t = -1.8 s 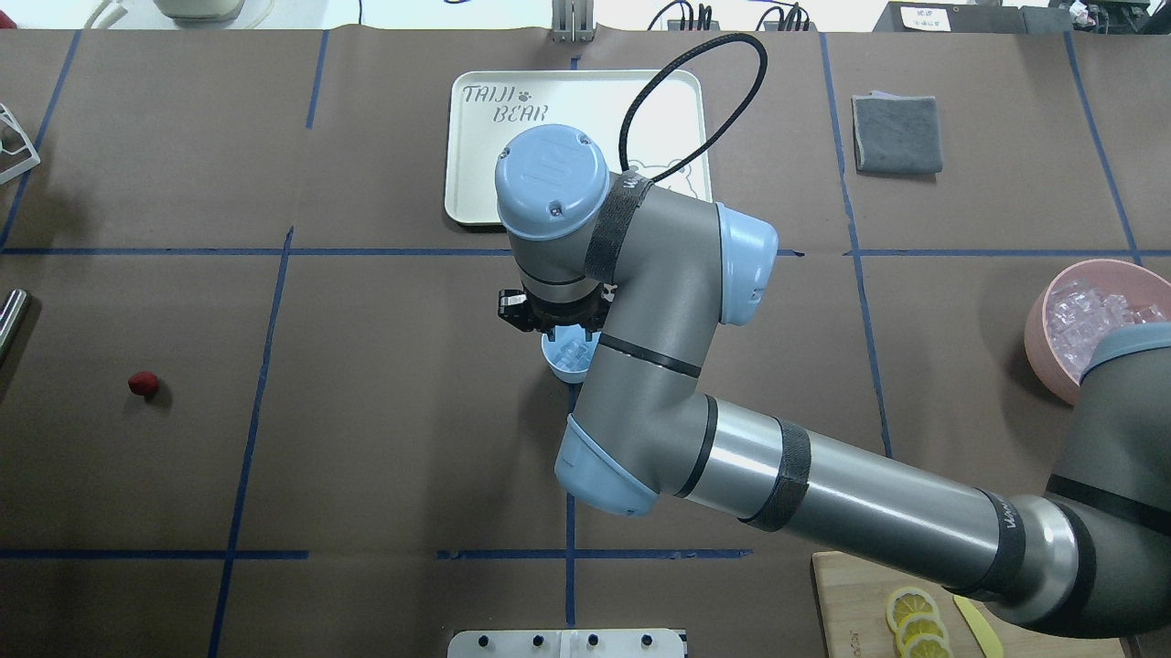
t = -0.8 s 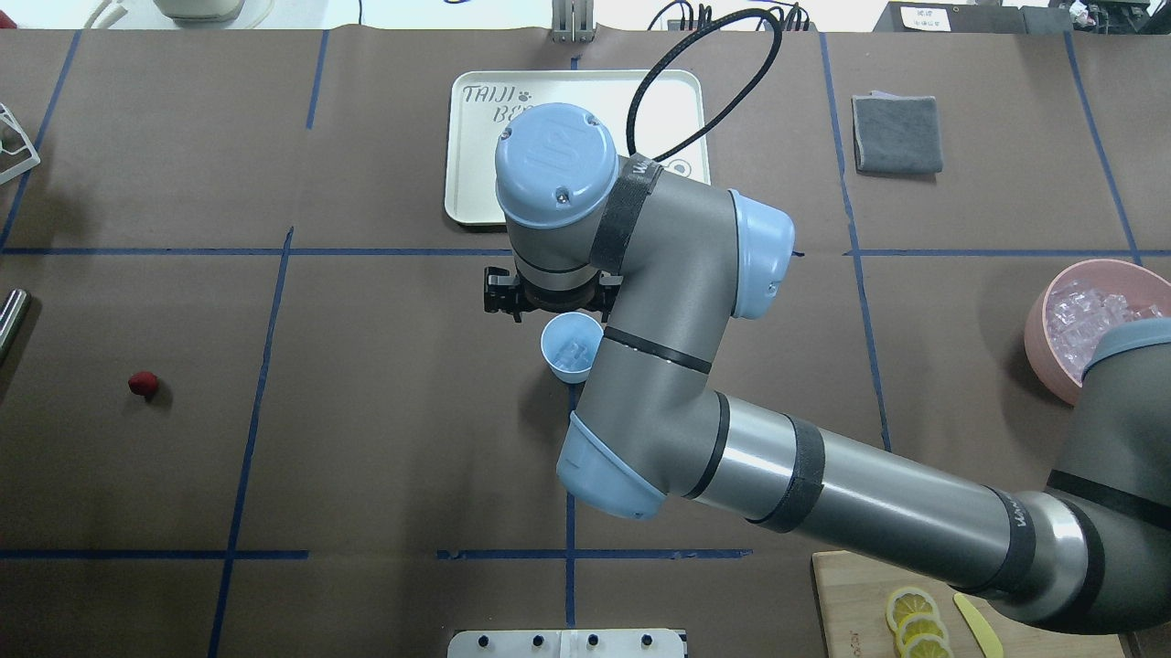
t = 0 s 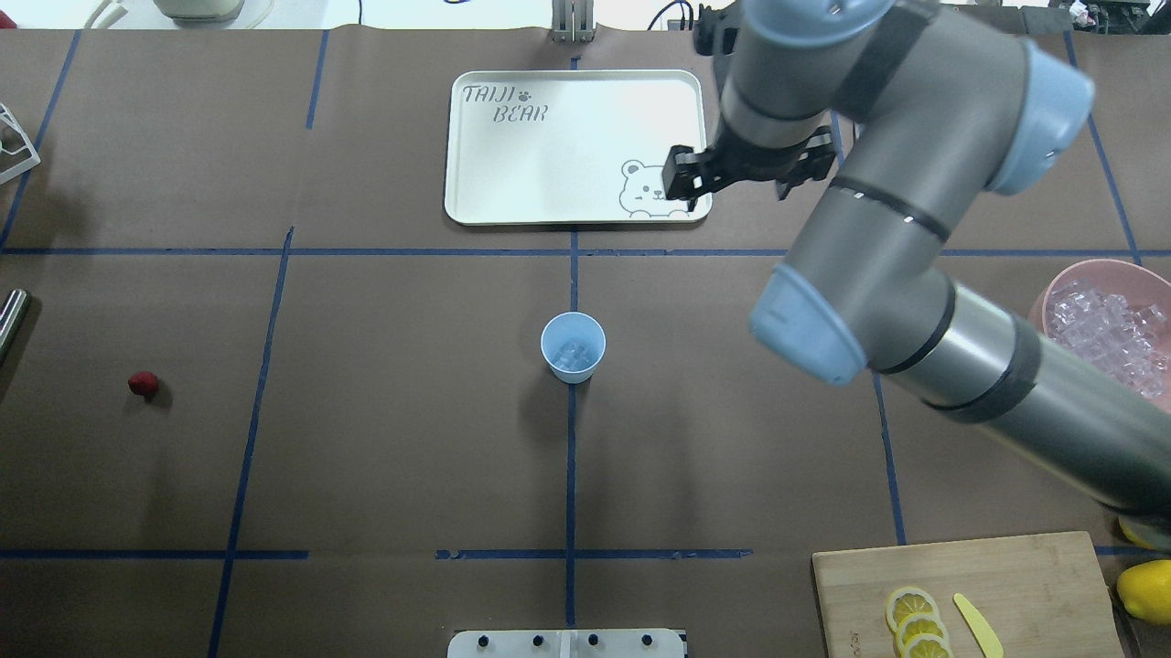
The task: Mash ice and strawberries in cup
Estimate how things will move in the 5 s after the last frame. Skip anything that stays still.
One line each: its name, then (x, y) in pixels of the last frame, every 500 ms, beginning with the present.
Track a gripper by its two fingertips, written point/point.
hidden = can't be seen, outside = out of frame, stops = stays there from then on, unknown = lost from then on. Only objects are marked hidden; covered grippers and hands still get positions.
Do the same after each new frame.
red strawberry: (145, 384) (145, 384) (145, 384) (145, 384) (145, 384) (145, 384) (145, 384) (145, 384) (146, 386) (152, 390) (227, 352)
robot's left gripper: outside (30, 332)/(100, 331) (89, 348)/(155, 344) (106, 357)/(171, 353) (113, 366)/(177, 363) (119, 369)/(180, 367) (124, 371)/(179, 369) (132, 372)/(174, 370) (142, 372)/(166, 371) (155, 380)/(177, 380) (223, 337)/(249, 335)
robot's right gripper: (696, 203)/(778, 192) (797, 186)/(877, 169) (834, 177)/(914, 162) (846, 182)/(927, 170) (846, 182)/(926, 169) (844, 181)/(925, 169) (844, 181)/(924, 169) (844, 180)/(925, 168) (844, 179)/(925, 167) (854, 170)/(935, 159) (941, 146)/(1023, 132)

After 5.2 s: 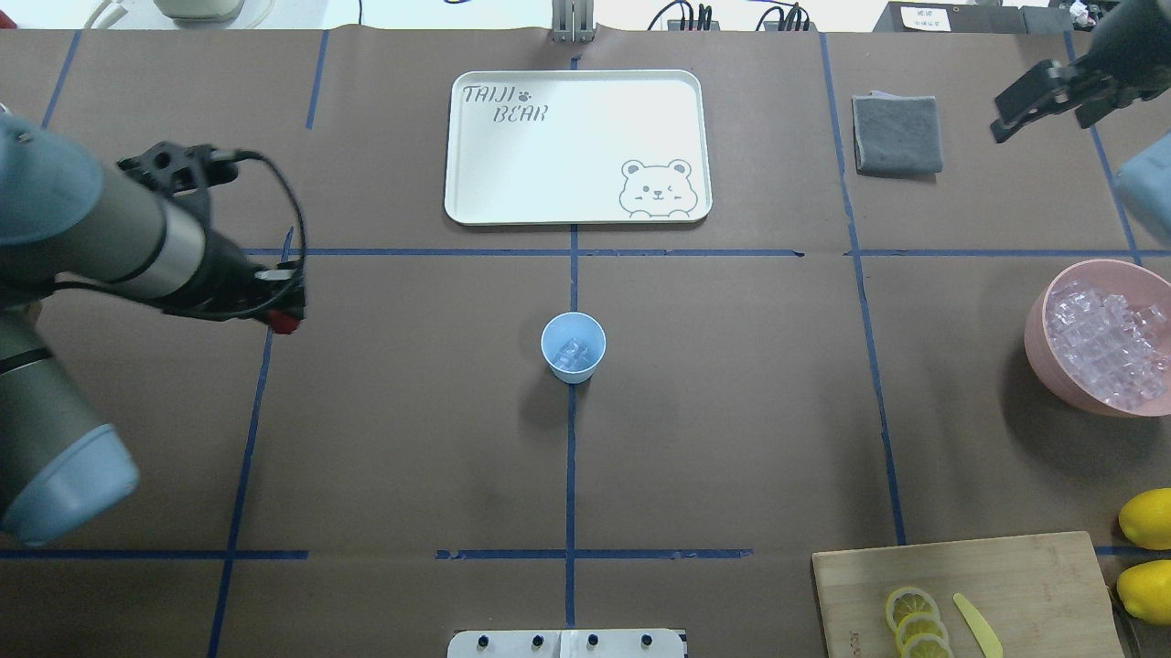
red strawberry: (282, 320) (434, 309) (537, 308) (563, 330) (577, 341) stops
robot's left gripper: (274, 315)/(300, 311) (431, 303)/(457, 296) (527, 303)/(552, 296) (556, 331)/(581, 325) (561, 333)/(587, 328) (536, 330)/(608, 314) (479, 279)/(554, 266) (362, 242)/(438, 235) (192, 203)/(268, 205) (3, 211)/(77, 224) outside
robot's right gripper: (994, 136)/(1073, 121) (1120, 139)/outside (1166, 146)/outside outside outside outside outside outside stops

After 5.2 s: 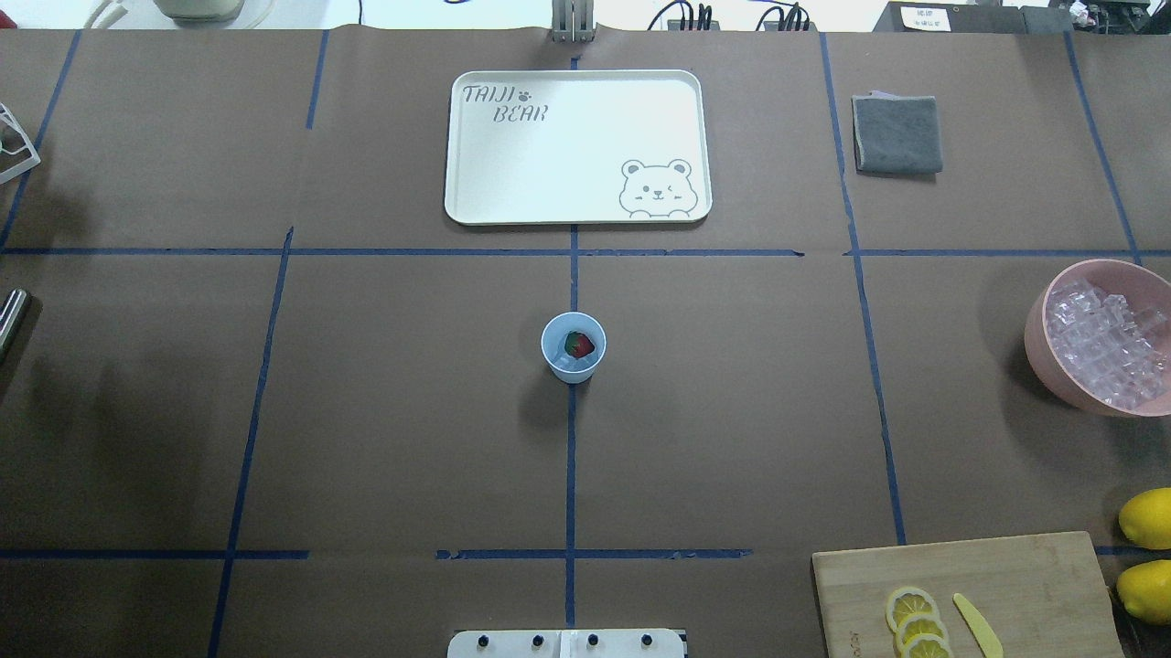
steel muddler with black tip: (4, 336) (4, 336) (4, 336) (4, 336) (4, 336) (4, 336) (4, 337) (5, 340) (18, 295) (65, 229) (170, 131)
robot's left gripper: outside outside/(9, 297) outside/(38, 318) outside/(37, 327) outside/(37, 331) outside/(41, 334) outside/(35, 335) (15, 321)/(34, 323) (30, 254)/(50, 257) (98, 155)/(117, 163) (195, 81)/(214, 93)

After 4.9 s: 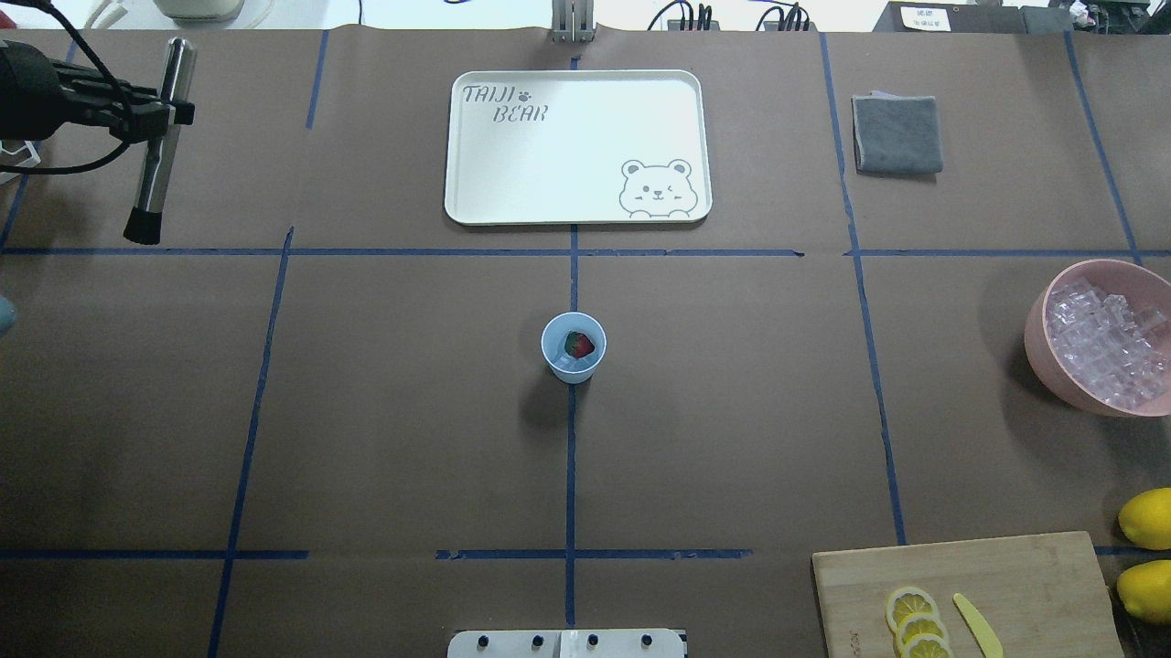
steel muddler with black tip: (161, 141) (224, 96) (321, 112) (419, 167) (508, 224) (555, 260) (573, 289) stops
robot's left gripper: (179, 98)/(198, 109) (221, 9)/(241, 23) (345, 73)/(364, 89) (464, 155)/(484, 171) (538, 202)/(558, 217) (558, 237)/(578, 251) (574, 255)/(594, 269) (574, 258)/(594, 272) stops

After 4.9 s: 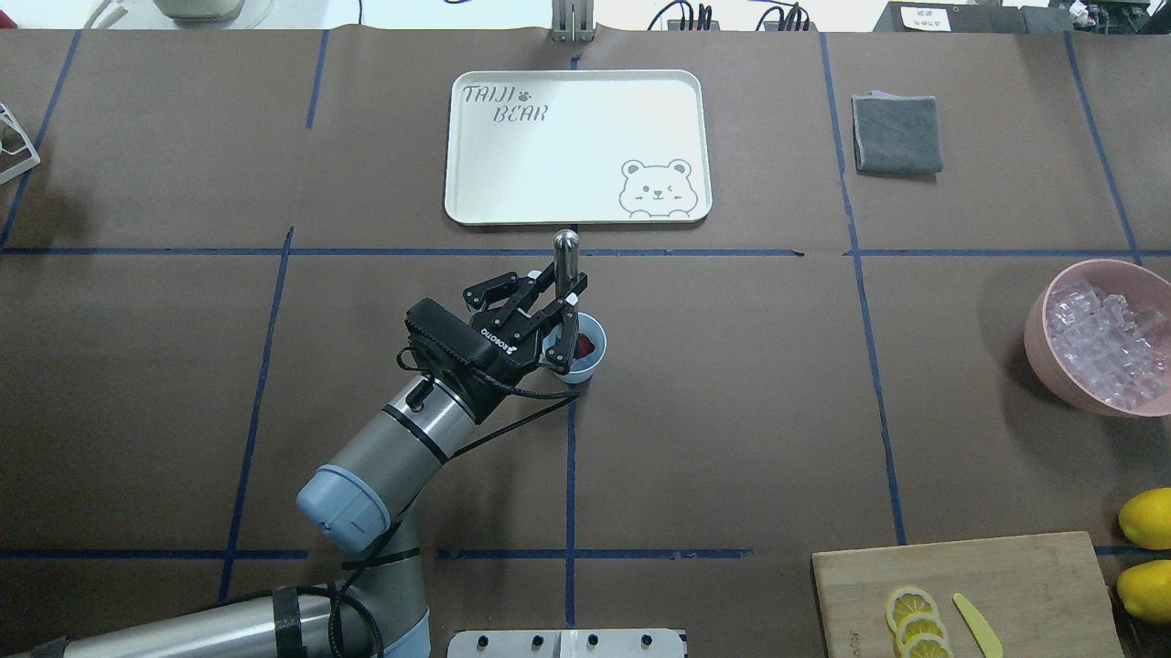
steel muddler with black tip: (569, 296) (573, 294) (581, 283) (551, 237) (507, 197) (396, 190) (281, 200) (159, 236) (69, 281) (17, 325) (1, 309)
robot's left gripper: (567, 263)/(587, 275) (569, 263)/(588, 275) (581, 246)/(601, 259) (549, 194)/(571, 207) (475, 159)/(493, 167) (368, 156)/(381, 158) (253, 163)/(264, 158) (122, 198)/(134, 189) (78, 261)/(93, 255) (31, 293)/(49, 291) outside/(18, 304)

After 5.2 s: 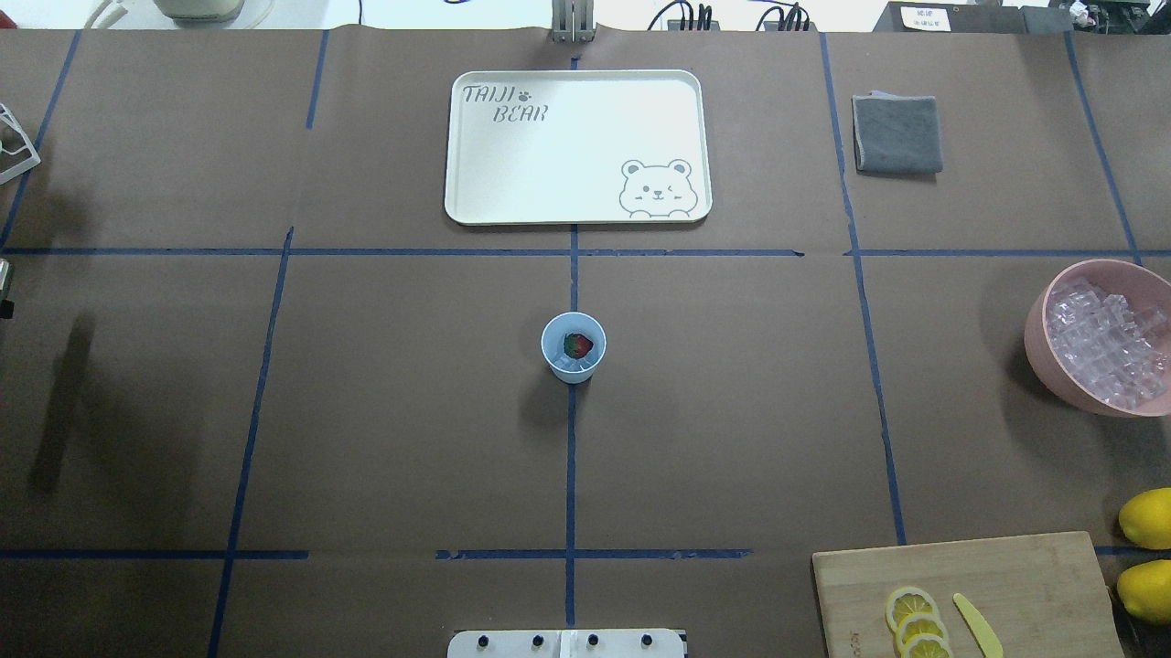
steel muddler with black tip: (0, 298) (2, 325) (1, 320) (0, 311) (2, 327) (4, 349) stops
robot's left gripper: outside/(19, 307) (8, 316)/(30, 317) outside/(21, 323) outside/(16, 327) outside/(19, 330) outside/(28, 329) outside outside outside stops

